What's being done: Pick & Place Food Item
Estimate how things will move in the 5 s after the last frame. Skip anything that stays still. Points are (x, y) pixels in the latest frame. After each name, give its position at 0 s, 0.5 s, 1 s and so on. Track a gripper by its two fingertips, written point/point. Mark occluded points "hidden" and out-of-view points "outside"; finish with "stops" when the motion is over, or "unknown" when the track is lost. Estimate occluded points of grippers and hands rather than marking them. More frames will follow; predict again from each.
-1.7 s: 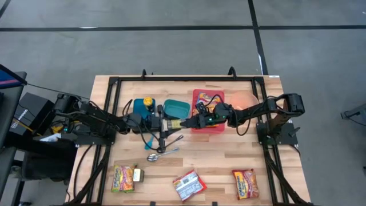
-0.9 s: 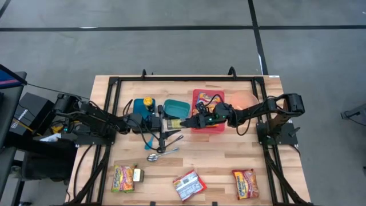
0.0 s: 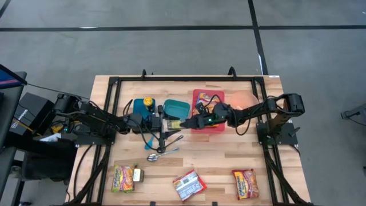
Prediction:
spice jar with black lid: (177, 124) (181, 125) (185, 126) (188, 128) (184, 132) (183, 136) (184, 139) (184, 141) stops
robot's left gripper: (180, 119)/(181, 130) (179, 120)/(180, 130) (172, 124)/(171, 134) (171, 123)/(171, 131) (172, 124)/(171, 133) (176, 130)/(174, 138) (177, 129)/(175, 138) (177, 131)/(176, 140) (178, 134)/(176, 144) stops
robot's right gripper: (180, 124)/(180, 124) (181, 126)/(182, 126) (185, 128)/(186, 126) (190, 129)/(192, 124) (186, 134)/(187, 128) (185, 139)/(186, 132) (185, 141)/(186, 134) (186, 143)/(186, 136) stops

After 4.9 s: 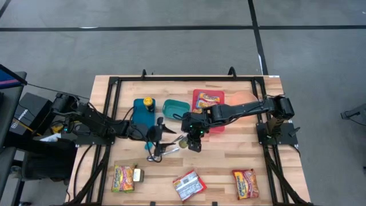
robot's left gripper: (176, 134)/(176, 143) (177, 132)/(177, 142) (179, 132)/(178, 142) (184, 136)/(183, 146) (185, 137)/(184, 147) stops

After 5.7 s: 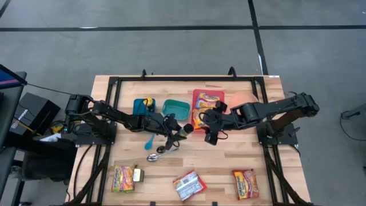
spice jar with black lid: (184, 132) (185, 128) (186, 123) (186, 124) stops
robot's left gripper: (187, 132)/(187, 138) (188, 129)/(188, 135) (190, 123)/(190, 129) (190, 125)/(191, 131) (190, 126)/(190, 132) stops
robot's right gripper: (202, 127)/(206, 117) (211, 124)/(215, 117) (205, 125)/(208, 118) (199, 129)/(199, 121) (193, 132)/(193, 124) (190, 135)/(189, 125) (189, 134)/(189, 124) (196, 131)/(198, 122) (196, 128)/(197, 120) (195, 131)/(195, 122) (191, 132)/(191, 122)

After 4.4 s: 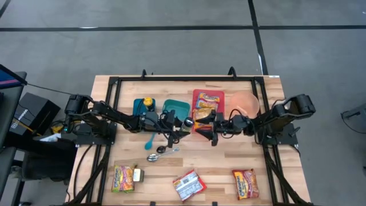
robot's right gripper: (195, 130)/(195, 121) (191, 131)/(191, 122) (192, 132)/(191, 123) (191, 132)/(191, 123) (191, 133)/(191, 122) (190, 133)/(190, 121) (181, 137)/(181, 125) (183, 136)/(183, 125) (183, 135)/(182, 124) (182, 133)/(182, 123) (182, 131)/(182, 124)

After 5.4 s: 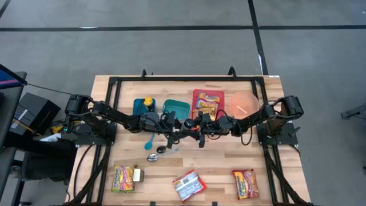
spice jar with black lid: (186, 127) (186, 127) (186, 127) (186, 128) (187, 129) (188, 131) (189, 134) (189, 137) (185, 138) stops
robot's left gripper: (190, 129)/(190, 135) (190, 129)/(190, 135) (190, 129)/(190, 135) (189, 129)/(189, 138) (188, 128)/(188, 140) (181, 125)/(181, 137) (180, 124)/(180, 136) (181, 126)/(180, 138) (183, 127)/(182, 139) (184, 128)/(183, 139) (189, 127)/(188, 139)
robot's right gripper: (182, 131)/(182, 125) (182, 131)/(182, 125) (182, 131)/(182, 125) (182, 131)/(183, 125) (183, 130)/(184, 125) (189, 133)/(190, 127) (189, 139)/(189, 133) (186, 140)/(186, 134) (180, 142)/(180, 136) stops

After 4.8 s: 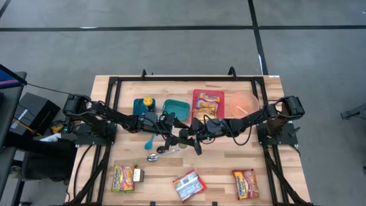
robot's right gripper: (179, 140)/(179, 135) (179, 139)/(179, 133) (179, 139)/(179, 133) (179, 139)/(179, 133) (179, 139)/(179, 133) (179, 139)/(179, 133) (179, 139)/(179, 133) (179, 140)/(179, 132) (181, 141)/(181, 133) (184, 143)/(184, 135) (192, 146)/(193, 137)

